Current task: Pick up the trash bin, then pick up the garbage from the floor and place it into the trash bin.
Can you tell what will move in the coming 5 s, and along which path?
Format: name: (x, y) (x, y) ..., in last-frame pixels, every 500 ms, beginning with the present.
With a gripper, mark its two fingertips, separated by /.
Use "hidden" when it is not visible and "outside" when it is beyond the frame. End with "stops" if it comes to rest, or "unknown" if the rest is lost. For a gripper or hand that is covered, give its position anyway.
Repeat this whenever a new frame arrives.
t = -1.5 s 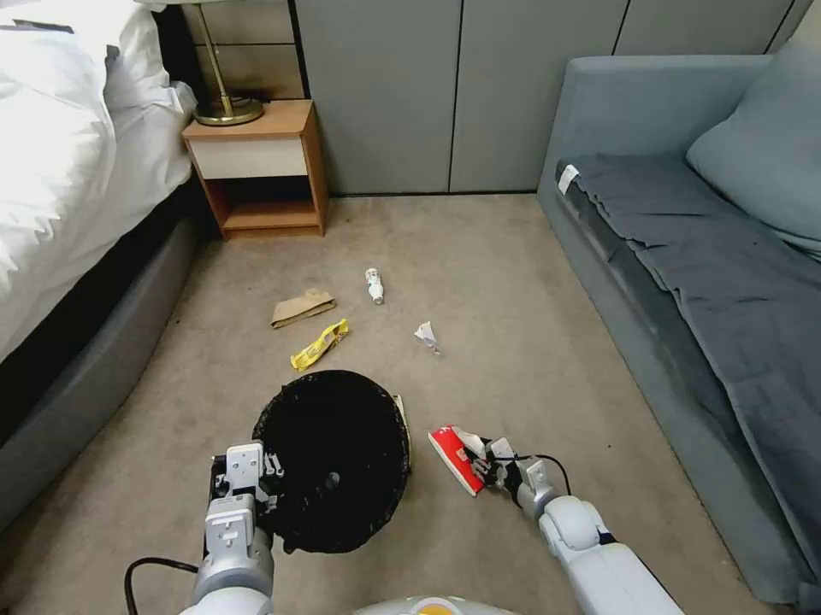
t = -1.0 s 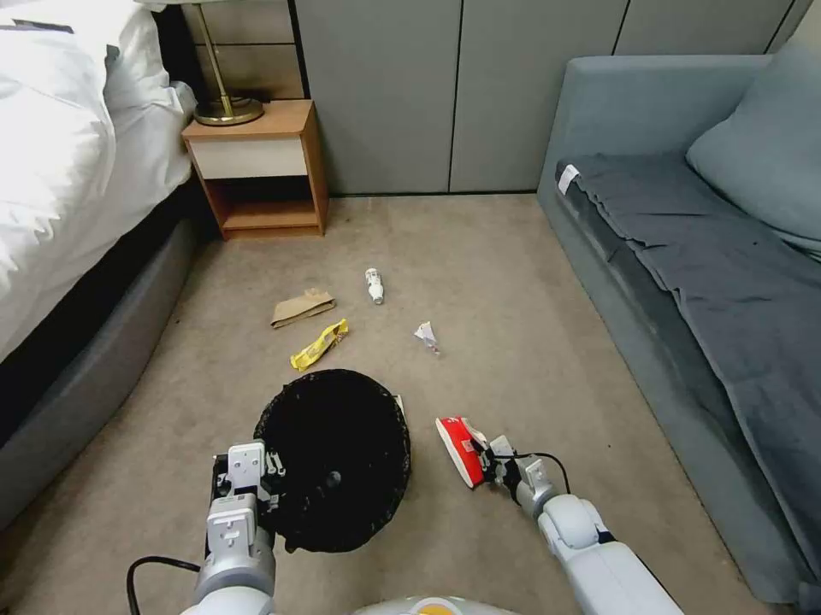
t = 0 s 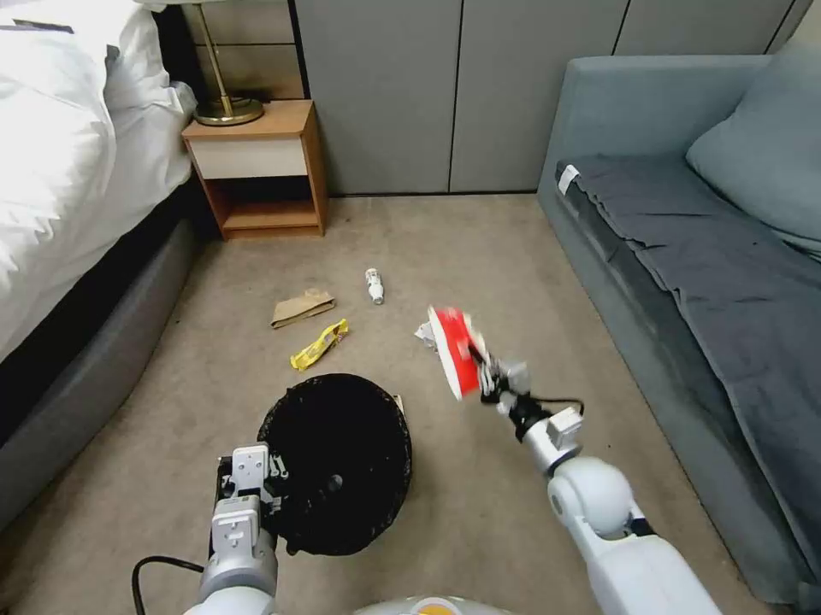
red shoe with white sole: (458, 351) (400, 387) (341, 424) (320, 444) (324, 453) (328, 463) stops
colorful foil snack wrapper: (398, 433) (398, 433) (398, 433) (398, 433) (398, 433) (398, 433) (398, 433) (398, 433) (419, 433) (470, 440) (498, 446)
small crumpled white pouch: (427, 337) (427, 337) (427, 337) (427, 337) (427, 337) (427, 337) (427, 337) (427, 337) (454, 339) (516, 350) (551, 360)
robot's right gripper: (471, 343)/(470, 343) (380, 344)/(379, 344) (335, 417)/(335, 417) (346, 433)/(336, 444) (366, 427)/(332, 469) (390, 367)/(334, 429) (525, 314)/(453, 341) (537, 352)/(468, 374) (533, 347)/(464, 369) (529, 344)/(462, 367) (525, 332)/(466, 350)

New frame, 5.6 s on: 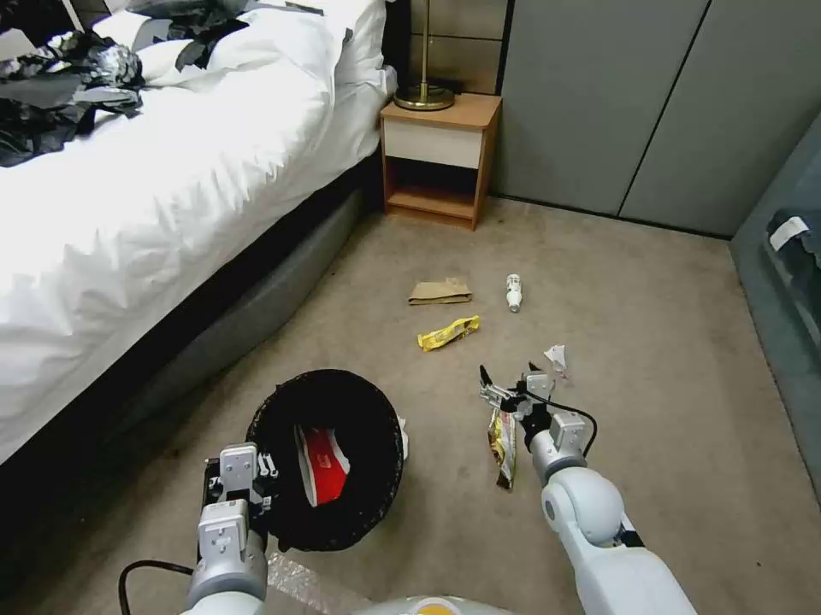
black trash bin: (325, 460) (325, 459) (326, 459) (327, 460) (329, 458) (332, 458) (335, 463) (338, 465) stops
red shoe with white sole: (322, 465) (322, 464) (323, 465) (323, 465) (325, 462) (328, 462) (330, 468) stops
colorful foil snack wrapper: (503, 447) (503, 447) (506, 446) (508, 445) (505, 449) (477, 429) (426, 386) (373, 416) (338, 455) (327, 471) (317, 474)
robot's left gripper: (253, 434)/(254, 434) (253, 432)/(254, 432) (256, 434)/(257, 434) (257, 434)/(258, 434) (257, 432)/(258, 432) (261, 432)/(262, 432) (264, 434)/(265, 434) (269, 437)/(270, 437) stops
robot's right gripper: (529, 363)/(482, 366) (525, 401)/(484, 397) (527, 422)/(487, 420) (520, 441)/(496, 441) (504, 444)/(498, 445) (472, 419)/(472, 419) (420, 353)/(419, 353) (326, 417)/(326, 417) (335, 438)/(334, 439) (350, 431)/(323, 462) (358, 412)/(313, 467)

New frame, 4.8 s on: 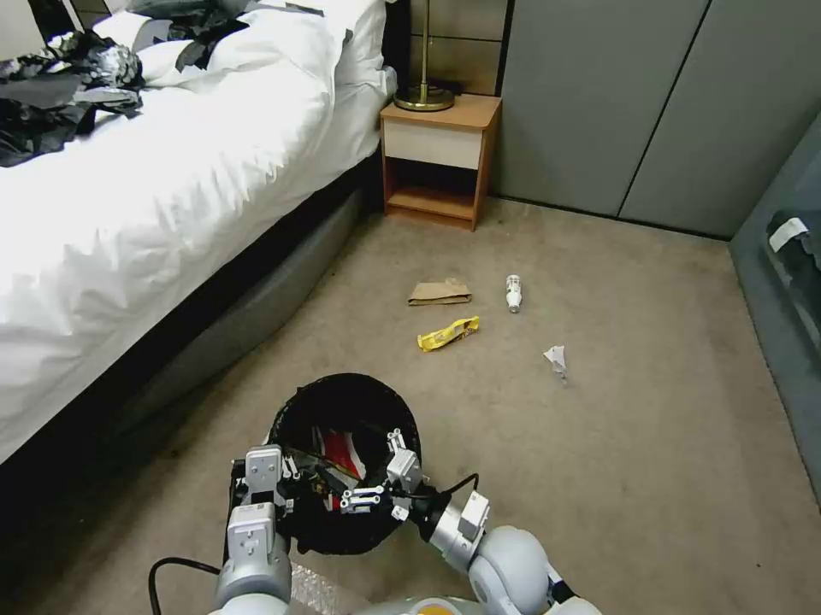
white paper tissue: hidden hidden hidden (403, 439) (439, 442) (478, 445) stops
small crumpled white pouch: (557, 361) (557, 361) (569, 365) (581, 369) (637, 398) (695, 428) stops
robot's left gripper: (274, 435)/(275, 435) (268, 437)/(269, 437) (261, 432)/(262, 432) (257, 433)/(258, 433) (254, 432)/(255, 432) (257, 433)/(258, 433) stops
robot's right gripper: (358, 424)/(317, 471) (403, 351)/(349, 401) (502, 331)/(444, 365) (505, 338)/(449, 368) (488, 340)/(432, 369) (498, 341)/(447, 361) (509, 353)/(465, 354) (510, 383)/(470, 384) (510, 409)/(471, 412) (511, 428)/(473, 432) (511, 439)/(476, 444)

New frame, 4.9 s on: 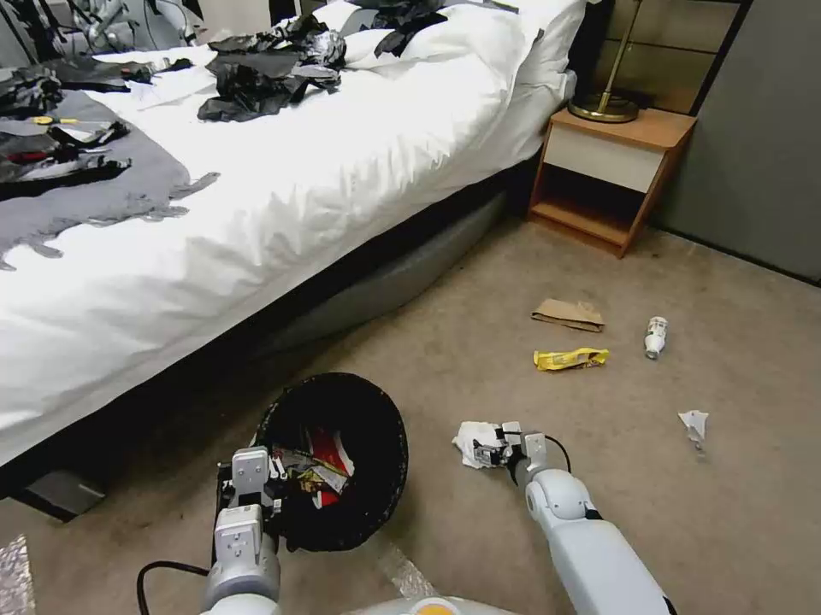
white paper tissue: (478, 445) (484, 442) (486, 441) (480, 433) (468, 392) (410, 341) (348, 419) (356, 420) (358, 436) (351, 474) (346, 484)
robot's right gripper: (512, 439)/(475, 444) (505, 439)/(480, 442) (495, 439)/(487, 440) (486, 425)/(486, 425) (476, 383)/(476, 383) (426, 329)/(426, 329) (359, 413)/(359, 414) (366, 415)/(363, 417) (377, 405)/(348, 431) (382, 402)/(333, 449) (403, 360)/(344, 408)

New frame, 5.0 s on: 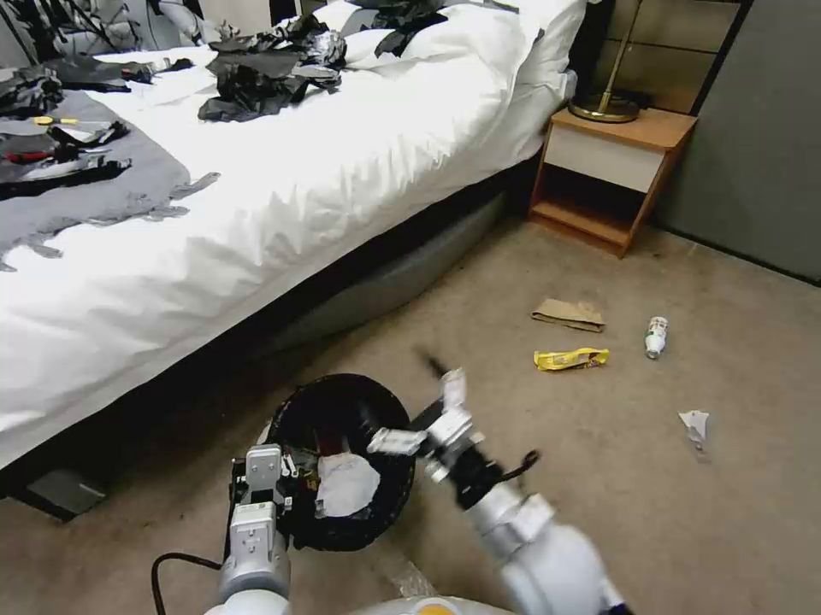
black trash bin: (341, 463) (343, 452) (345, 455) (345, 454) (344, 452) stops
red shoe with white sole: (333, 468) (337, 454) (340, 455) (340, 454) (339, 452) stops
colorful foil snack wrapper: (314, 472) (316, 459) (318, 460) (318, 459) (317, 456) stops
white paper tissue: (346, 484) (351, 473) (353, 474) (353, 473) (351, 472) (353, 469) stops
small crumpled white pouch: (695, 428) (695, 428) (693, 425) (644, 398) (561, 363) (531, 355) (501, 347) (500, 370) (507, 400) (512, 424) (512, 424)
robot's left gripper: (273, 433)/(274, 433) (275, 424)/(276, 423) stops
robot's right gripper: (403, 360)/(344, 408) (583, 353)/(512, 367) (608, 356)/(535, 363) (611, 348)/(538, 355) (611, 345)/(537, 352) (611, 344)/(537, 351) (600, 345)/(527, 357) (596, 346)/(523, 359) (593, 347)/(520, 361) (588, 346)/(515, 363) (585, 334)/(516, 350)

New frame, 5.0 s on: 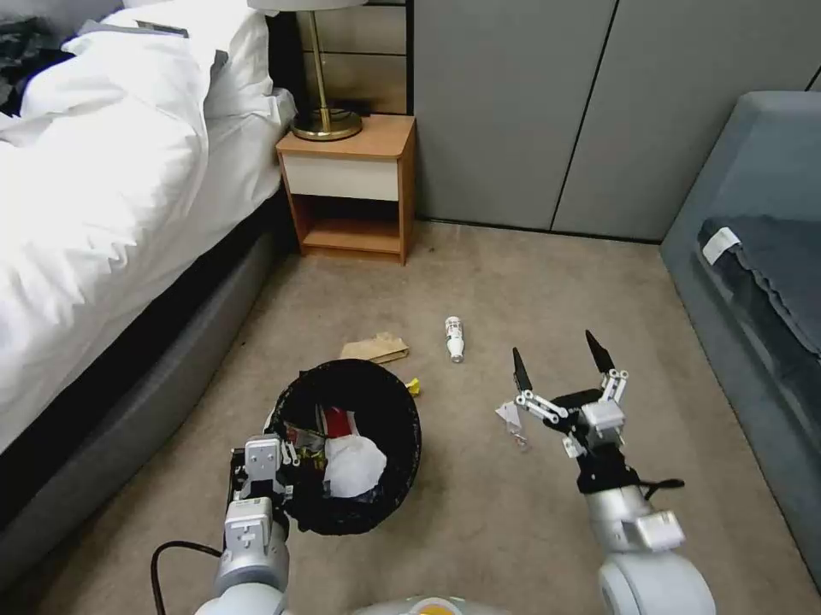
small crumpled white pouch: (512, 424) (512, 424) (512, 424) (512, 424) (512, 424) (517, 423) (523, 418) (514, 386) (446, 332) (358, 400) (348, 415)
robot's right gripper: (585, 334)/(516, 350) (535, 358)/(484, 368) (532, 399)/(489, 407) (544, 392)/(504, 398) (546, 411)/(506, 417) (541, 423)/(515, 427) (524, 427)/(521, 428) (522, 400)/(522, 400) (449, 327)/(449, 327) (354, 420)/(354, 420) (349, 434)/(349, 434)

